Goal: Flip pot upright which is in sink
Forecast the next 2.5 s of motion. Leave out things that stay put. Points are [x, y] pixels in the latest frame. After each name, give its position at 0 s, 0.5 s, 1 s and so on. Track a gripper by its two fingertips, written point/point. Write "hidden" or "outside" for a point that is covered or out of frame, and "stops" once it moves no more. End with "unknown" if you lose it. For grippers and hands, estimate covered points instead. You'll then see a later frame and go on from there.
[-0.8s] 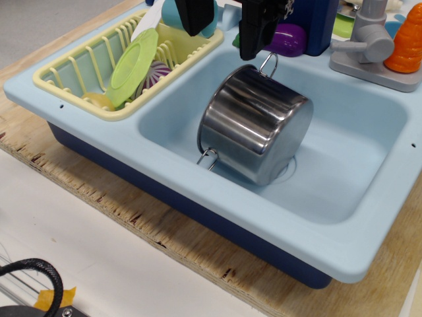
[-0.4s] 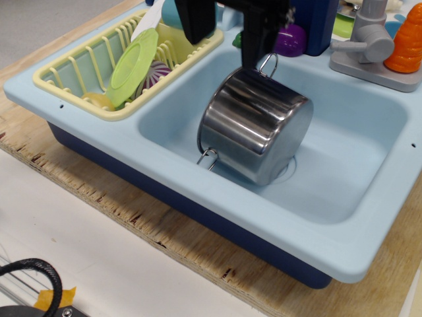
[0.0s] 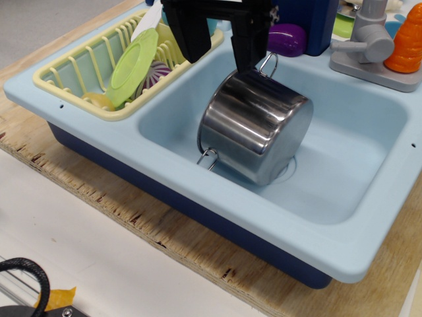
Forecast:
black robot gripper: [193, 62]/[244, 73] [193, 71]/[241, 68] [207, 84]/[251, 75] [226, 98]/[273, 89] [258, 109]/[290, 105] [285, 117]/[301, 119]

